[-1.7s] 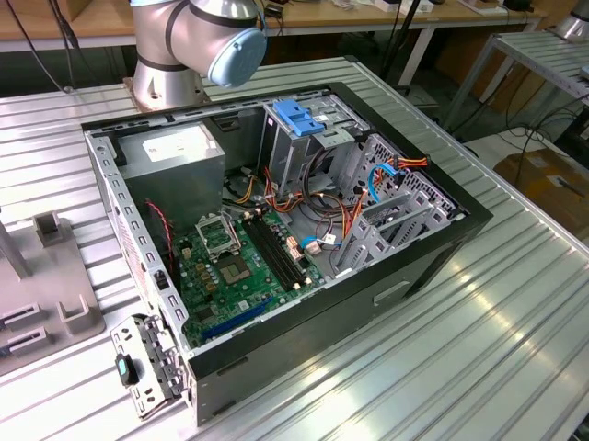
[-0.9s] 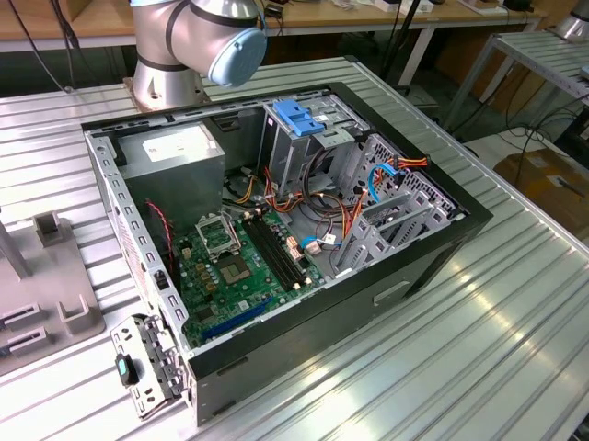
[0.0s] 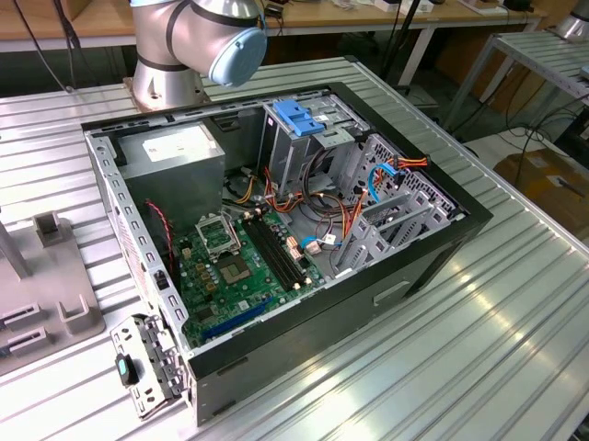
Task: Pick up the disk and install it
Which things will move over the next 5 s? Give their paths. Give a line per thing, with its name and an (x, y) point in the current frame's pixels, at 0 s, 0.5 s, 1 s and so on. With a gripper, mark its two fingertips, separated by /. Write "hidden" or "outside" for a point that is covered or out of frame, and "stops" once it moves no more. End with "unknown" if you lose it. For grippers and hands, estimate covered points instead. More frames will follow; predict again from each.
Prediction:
hard disk in blue caddy: hidden hidden (3, 124) (6, 115) (8, 108) (10, 100) (12, 93) (14, 86) (17, 81) (19, 77) (21, 74)

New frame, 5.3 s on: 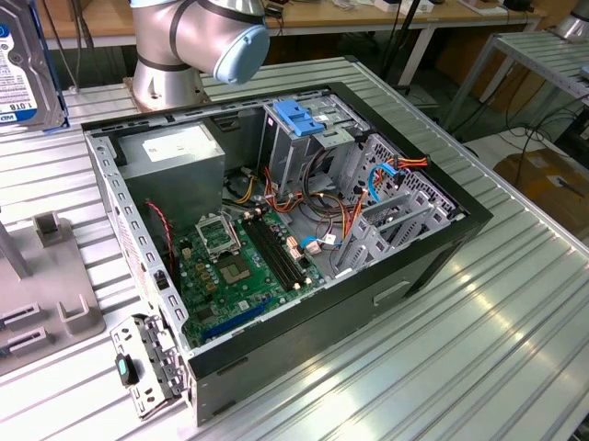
gripper: outside outside outside outside outside outside outside outside outside/(2, 26) stops

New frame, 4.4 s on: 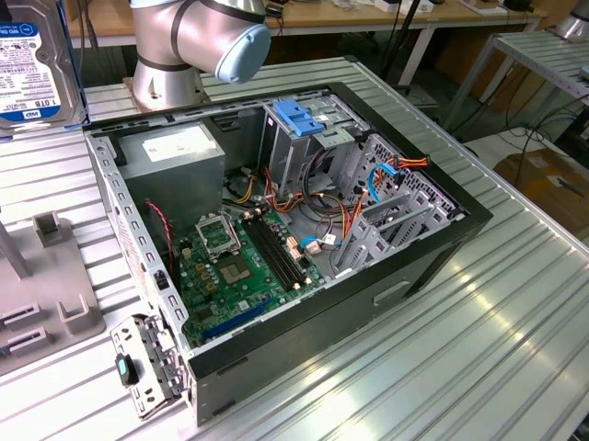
hard disk in blue caddy: (30, 69) (33, 68) (35, 67) (36, 67) (39, 66) (40, 66) (41, 66) (43, 66) (46, 65) (49, 65) (51, 65)
gripper: outside/(2, 26) outside/(4, 26) (9, 13)/(14, 25) (19, 12)/(24, 24) (23, 12)/(28, 24) (26, 12)/(31, 24) (26, 12)/(31, 24) (29, 12)/(35, 24) (34, 11)/(39, 23) stops

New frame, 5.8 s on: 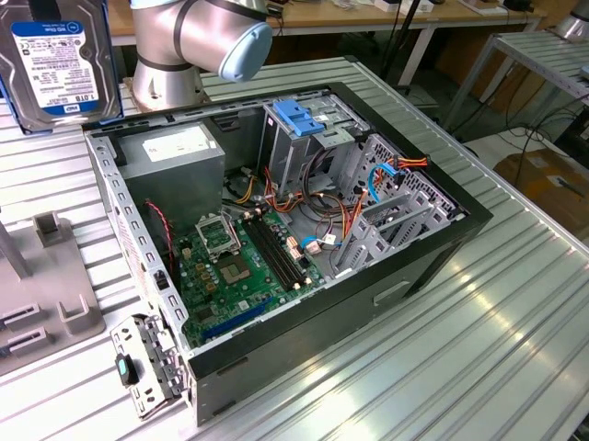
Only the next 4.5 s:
hard disk in blue caddy: (55, 64) (65, 63) (74, 62) (81, 62) (91, 61) (101, 60) (111, 59) (119, 58) (125, 57) (129, 56)
gripper: (45, 11)/(51, 23) (58, 10)/(64, 22) (68, 10)/(75, 21) (77, 9)/(83, 21) (85, 9)/(92, 20) (97, 8)/(104, 20) (109, 8)/(117, 19) (118, 8)/(126, 18) (124, 7)/(131, 18) (128, 7)/(135, 18)

